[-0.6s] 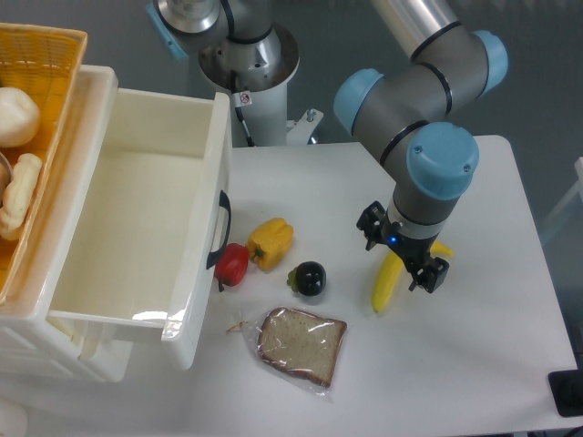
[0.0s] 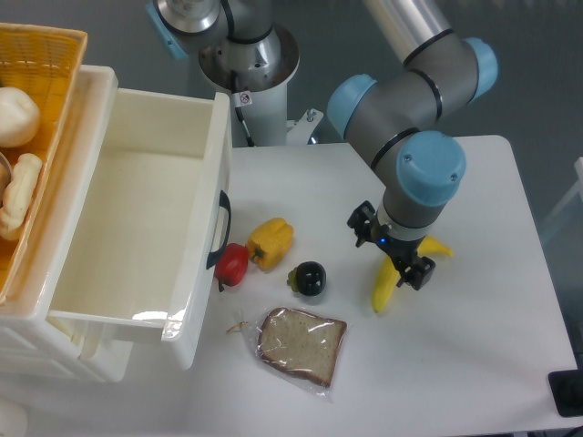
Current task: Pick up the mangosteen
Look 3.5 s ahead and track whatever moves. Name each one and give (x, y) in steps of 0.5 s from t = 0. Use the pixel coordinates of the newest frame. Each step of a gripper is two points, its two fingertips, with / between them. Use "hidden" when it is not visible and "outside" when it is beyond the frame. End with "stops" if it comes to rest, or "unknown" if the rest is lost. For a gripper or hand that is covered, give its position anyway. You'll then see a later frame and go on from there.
dark purple mangosteen: (308, 279) (308, 279) (308, 279) (308, 279) (308, 280) (315, 285) (336, 291) (357, 298)
gripper: (405, 281)/(366, 245) (374, 270)/(339, 235) (348, 283)/(311, 251) (341, 289)/(306, 257) (337, 298)/(300, 269) (324, 293)/(302, 274) (324, 286)/(318, 281) (349, 294)/(349, 294)

